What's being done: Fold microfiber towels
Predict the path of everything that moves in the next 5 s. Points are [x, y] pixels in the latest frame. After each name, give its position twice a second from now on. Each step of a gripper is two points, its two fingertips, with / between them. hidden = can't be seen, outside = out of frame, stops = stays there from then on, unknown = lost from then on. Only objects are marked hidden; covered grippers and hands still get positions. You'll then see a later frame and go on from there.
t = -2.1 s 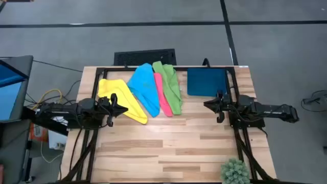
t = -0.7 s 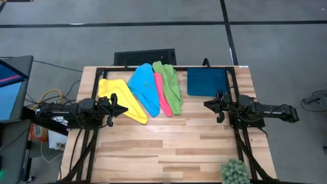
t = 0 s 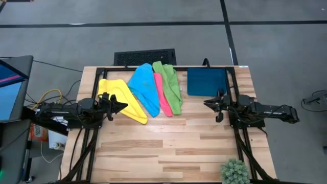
green microfiber towel: [171, 85] [171, 85] [171, 85] [171, 85] [171, 85] [171, 85] [171, 85] [169, 82] [175, 93] [180, 104] [184, 113]
robot's left gripper: [128, 105]/[128, 105] [124, 92]/[124, 92] [116, 83]/[116, 83] [124, 81]/[124, 81] [130, 86]/[132, 87] [130, 86]/[132, 88] [130, 86]/[132, 88] [133, 88]/[135, 89] [148, 92]/[149, 94] [169, 93]/[170, 97] [179, 97]/[178, 102]
robot's right gripper: [203, 104]/[204, 101] [204, 102]/[204, 100] [208, 93]/[207, 93] [201, 89]/[202, 87] [183, 114]/[183, 107] [179, 117]/[178, 111] [180, 112]/[179, 110] [179, 105]/[179, 104] [186, 119]/[186, 119] [189, 136]/[189, 136] [194, 146]/[194, 146]

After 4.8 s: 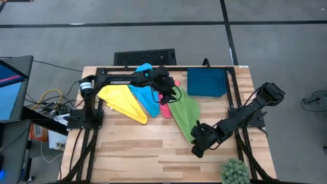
green microfiber towel: [183, 111] [186, 116] stops
robot's left gripper: [176, 96]/[176, 100] [185, 95]/[184, 99] [189, 105]/[186, 110] [187, 99]/[185, 104] [183, 97]/[182, 101] [183, 98]/[182, 102] [182, 97]/[182, 99] [182, 97]/[182, 97] [185, 95]/[185, 98] [185, 94]/[184, 100] [184, 98]/[184, 100]
robot's right gripper: [192, 144]/[192, 143] [197, 151]/[197, 150] [198, 152]/[198, 151] [198, 153]/[198, 152] [198, 152]/[198, 151] [198, 152]/[198, 151] stops

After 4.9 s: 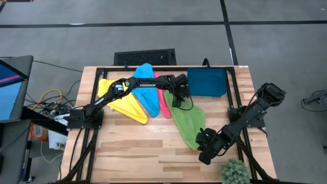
green microfiber towel: [186, 117] [186, 117] [186, 116] [185, 114] [184, 117] [181, 121] [176, 126] [171, 128] [167, 136] [171, 137] [180, 128]
robot's left gripper: [184, 98]/[184, 101] [184, 99]/[184, 99] [184, 94]/[184, 94] [172, 88]/[172, 88] [160, 95]/[160, 95] [158, 100]/[158, 100] [153, 112]/[153, 112] [139, 130]/[139, 130] [138, 131]/[138, 131] [136, 121]/[136, 121] [142, 104]/[142, 104]
robot's right gripper: [198, 150]/[198, 149] [198, 149]/[198, 149] [197, 148]/[197, 147] [193, 146]/[193, 145] [190, 149]/[190, 148] [188, 150]/[189, 149] [191, 154]/[191, 153] [191, 158]/[191, 157] [184, 156]/[184, 155] [205, 135]/[205, 134] [203, 115]/[204, 114]

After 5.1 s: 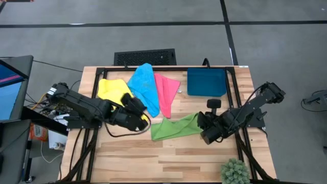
green microfiber towel: [180, 128] [179, 128] [179, 128] [179, 128] [179, 128] [177, 128] [169, 129] [167, 134] [167, 138] stops
robot's left gripper: [148, 107]/[148, 108] [162, 104]/[164, 111] [169, 112]/[169, 118] [168, 117]/[167, 123] [167, 120]/[166, 122] [162, 122]/[162, 122] [144, 125]/[144, 125] [138, 136]/[138, 136] stops
robot's right gripper: [203, 116]/[203, 115] [202, 120]/[202, 120] [201, 121]/[201, 121] [201, 122]/[201, 122] [201, 122]/[201, 122] [199, 124]/[199, 123] [195, 133]/[195, 132] [192, 151]/[192, 150] [196, 162]/[198, 155] [178, 172]/[182, 163] [177, 172]/[179, 162]

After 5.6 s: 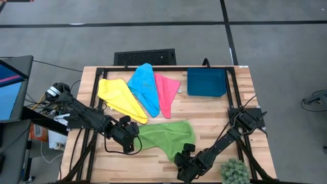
green microfiber towel: [168, 140] [166, 141] [162, 134] [158, 114] [158, 91] [158, 99] [158, 109] [159, 122] [159, 134] [159, 139] [158, 137]
robot's left gripper: [137, 136]/[137, 136] [136, 138]/[136, 138] [133, 128]/[133, 128] [131, 103]/[131, 103] [124, 78]/[124, 78] [123, 90]/[123, 90] [126, 125]/[126, 125] [126, 149]/[126, 149] [123, 156]/[123, 156] [126, 138]/[126, 138] [129, 130]/[129, 130]
robot's right gripper: [178, 164]/[180, 156] [179, 166]/[179, 165] [182, 136]/[182, 135] [193, 94]/[193, 94] [198, 74]/[198, 73] [195, 90]/[195, 89] [194, 127]/[194, 126] [192, 152]/[192, 152] [193, 156]/[193, 156] [189, 137]/[189, 136] [190, 132]/[190, 131]

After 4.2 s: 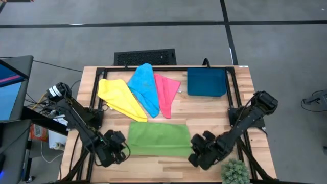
robot's left gripper: [124, 147]/[124, 147] [128, 134]/[128, 134] [130, 128]/[130, 128] [128, 126]/[131, 131] [137, 131]/[139, 137] [136, 134]/[138, 138] [135, 133]/[136, 137] [133, 136]/[134, 139] stops
robot's right gripper: [192, 147]/[192, 146] [191, 132]/[191, 132] [190, 131]/[190, 131] [188, 131]/[190, 128] [188, 148]/[190, 142] [189, 153]/[192, 148] [188, 151]/[189, 148] [189, 152]/[190, 150] [197, 150]/[198, 149] [191, 156]/[194, 151] [190, 151]/[192, 146]

